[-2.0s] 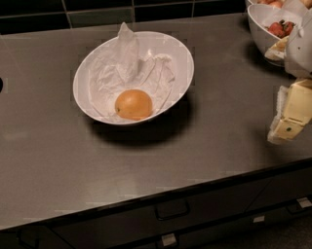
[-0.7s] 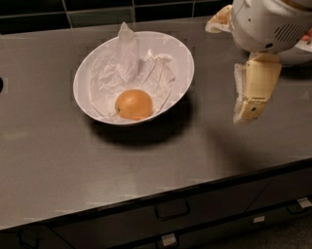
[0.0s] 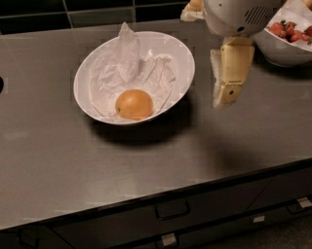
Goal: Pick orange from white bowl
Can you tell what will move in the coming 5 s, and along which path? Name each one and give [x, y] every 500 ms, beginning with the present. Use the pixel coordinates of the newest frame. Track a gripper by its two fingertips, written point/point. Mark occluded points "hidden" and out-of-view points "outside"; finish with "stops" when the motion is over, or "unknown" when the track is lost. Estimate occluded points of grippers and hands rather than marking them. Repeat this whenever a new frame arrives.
robot gripper: [219, 106]/[183, 18] [205, 105]/[166, 23] [201, 105]/[160, 25] [190, 100]/[149, 27] [183, 100]/[143, 30] [179, 102]/[141, 33] [168, 98]/[130, 32] [157, 97]/[123, 44] [153, 101]/[121, 53] [149, 106]/[119, 62] [144, 110]/[117, 72]

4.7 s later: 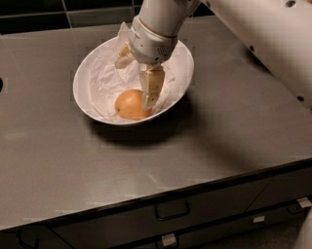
robot gripper: [147, 107]/[118, 67] [143, 112]/[116, 75] [141, 114]/[115, 80] [140, 115]/[114, 83] [139, 116]/[113, 87] [140, 117]/[113, 88] [140, 117]/[114, 88] [143, 118]/[113, 86] [145, 118]/[112, 83] [140, 117]/[112, 86] [138, 119]/[112, 90]

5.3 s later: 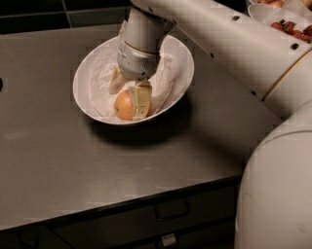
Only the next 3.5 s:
orange: [133, 106] [133, 107] [133, 107] [133, 107] [132, 106] [131, 105] [131, 105] [130, 100]
robot gripper: [138, 120]/[113, 92] [138, 122]/[113, 96] [138, 122]/[114, 98] [138, 122]/[115, 98] [137, 121]/[117, 98] [136, 120]/[118, 97] [135, 120]/[118, 97] [134, 116]/[116, 93]

